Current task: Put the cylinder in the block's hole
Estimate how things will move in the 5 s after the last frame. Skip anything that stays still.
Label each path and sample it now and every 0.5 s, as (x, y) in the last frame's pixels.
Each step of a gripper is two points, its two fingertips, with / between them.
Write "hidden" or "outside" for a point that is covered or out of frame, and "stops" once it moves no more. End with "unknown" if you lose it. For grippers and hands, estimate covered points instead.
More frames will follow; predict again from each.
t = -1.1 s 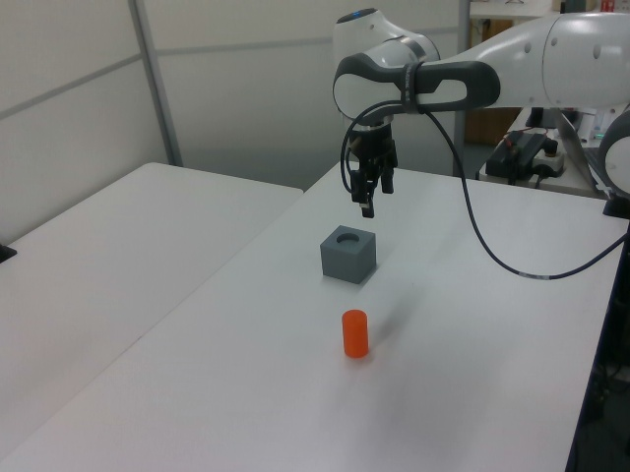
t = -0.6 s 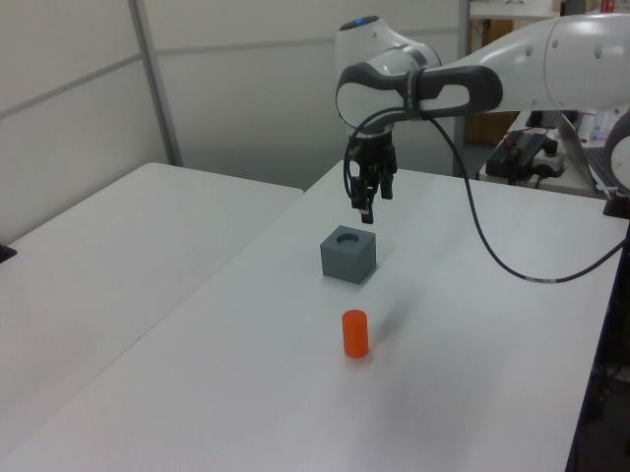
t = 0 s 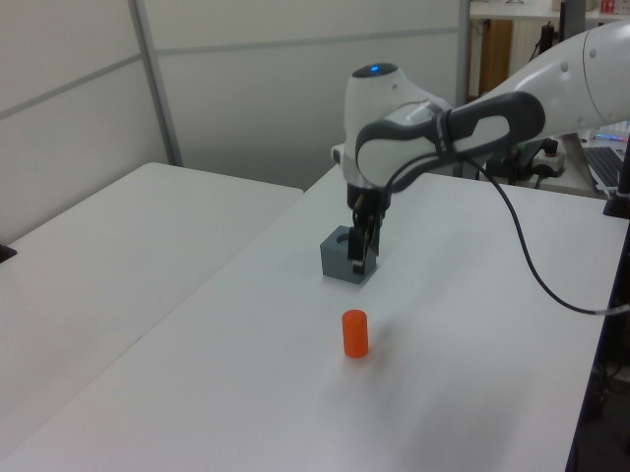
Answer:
orange cylinder: (355, 333) (355, 333) (355, 333) (355, 331) (352, 265) (352, 224) (342, 222) (351, 220) (351, 225) stops
gripper: (373, 245)/(360, 272) (357, 298)/(348, 328) (357, 316)/(351, 343) (354, 319)/(350, 336) (354, 244)/(345, 257) (359, 212)/(347, 222) (347, 209)/(335, 219) (358, 212)/(345, 222) (358, 214)/(345, 224) (359, 207)/(339, 223) (356, 193)/(333, 211)

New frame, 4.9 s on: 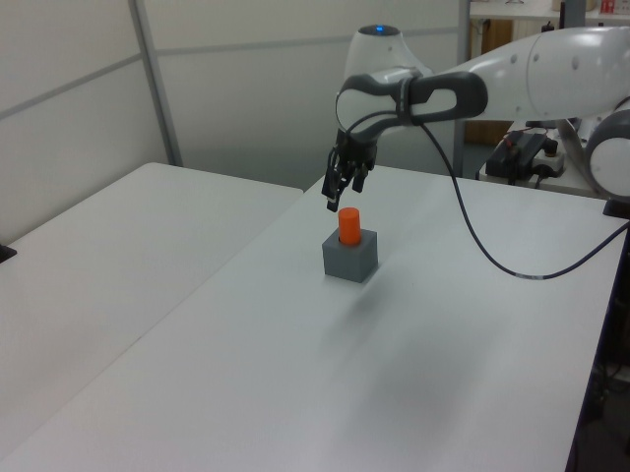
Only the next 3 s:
gripper: (356, 192)/(333, 210) (366, 207)/(347, 228) (363, 207)/(347, 231) (367, 204)/(351, 228) stops

